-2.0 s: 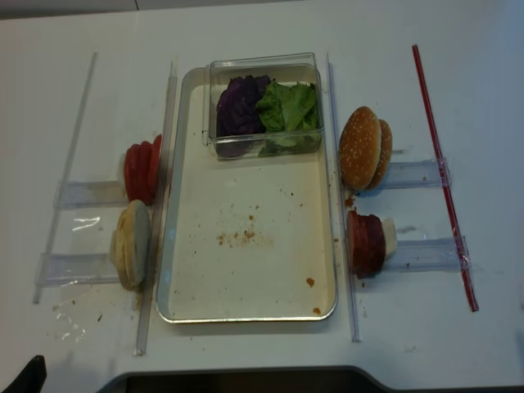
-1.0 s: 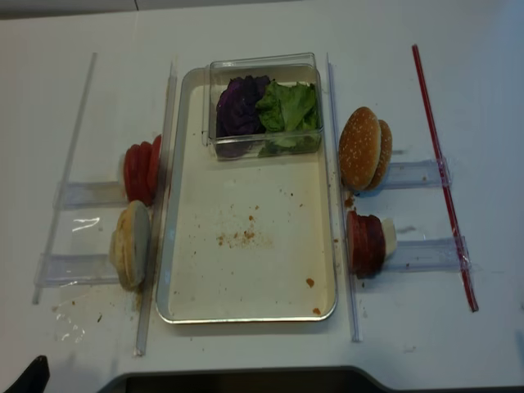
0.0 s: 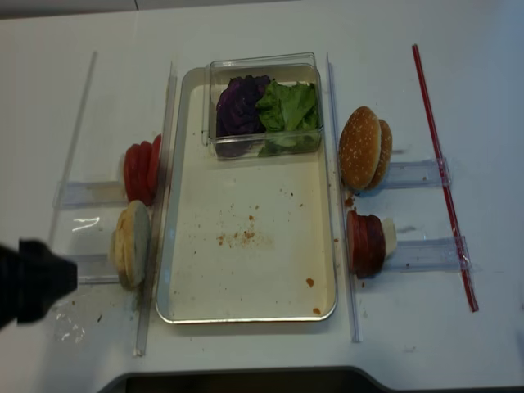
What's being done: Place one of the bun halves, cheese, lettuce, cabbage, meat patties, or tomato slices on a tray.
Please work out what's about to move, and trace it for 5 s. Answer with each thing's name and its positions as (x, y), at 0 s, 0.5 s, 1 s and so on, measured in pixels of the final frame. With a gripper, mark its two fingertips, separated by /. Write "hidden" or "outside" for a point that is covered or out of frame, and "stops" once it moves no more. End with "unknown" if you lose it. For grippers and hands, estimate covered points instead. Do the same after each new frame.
black robot gripper: (39, 267)/(75, 273) (59, 243)/(96, 242) (86, 241)/(125, 241) (109, 247)/(150, 247) (115, 243)/(154, 242) (122, 238)/(158, 237) (125, 237)/(152, 235) (126, 237)/(145, 235) (126, 235)/(140, 235) (125, 233)/(139, 234) (125, 229)/(139, 229)

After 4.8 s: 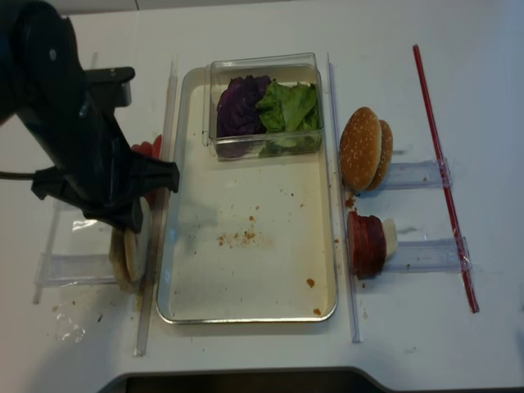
pale bottom bun half: (137, 239) (141, 232) (164, 231) (203, 237) (241, 243) (249, 224) (251, 225) (251, 224) (250, 223) (246, 227) (245, 228)
black robot gripper: (124, 231)/(138, 232) (126, 226)/(140, 225) (146, 225)/(160, 224) (182, 230)/(196, 229) (218, 234)/(233, 232) (226, 215)/(240, 211) (227, 216)/(241, 212) (227, 214)/(241, 211) (225, 213)/(240, 209) (219, 219)/(239, 211) (215, 218)/(239, 208)

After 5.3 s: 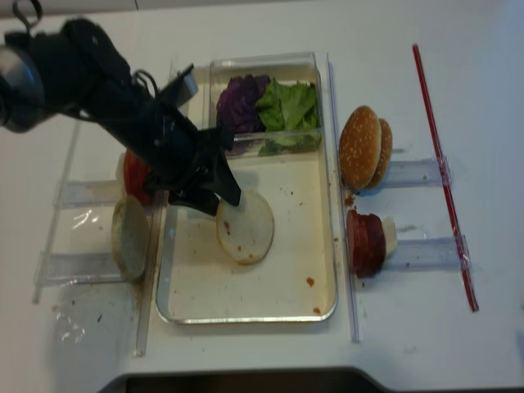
black robot gripper: (215, 214)/(237, 203) (204, 206)/(229, 198) (193, 195)/(220, 190) (172, 179)/(201, 175) (139, 160)/(169, 157) (105, 145)/(137, 142) (74, 200)/(107, 199) (43, 255)/(77, 255) (11, 309)/(47, 311) (5, 338)/(28, 334) (0, 360)/(15, 352)

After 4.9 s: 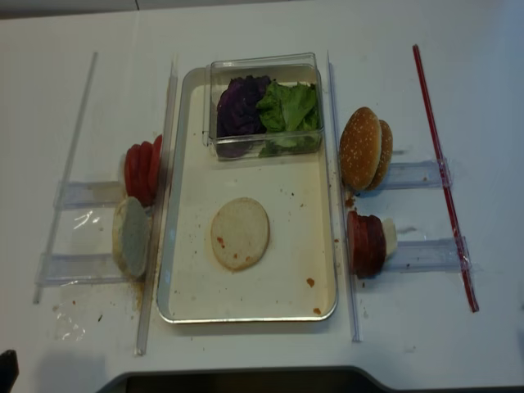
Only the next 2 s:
black robot gripper: (0, 360)/(13, 352) (0, 359)/(20, 354) (0, 357)/(27, 355) (0, 355)/(34, 357) (0, 355)/(34, 357)

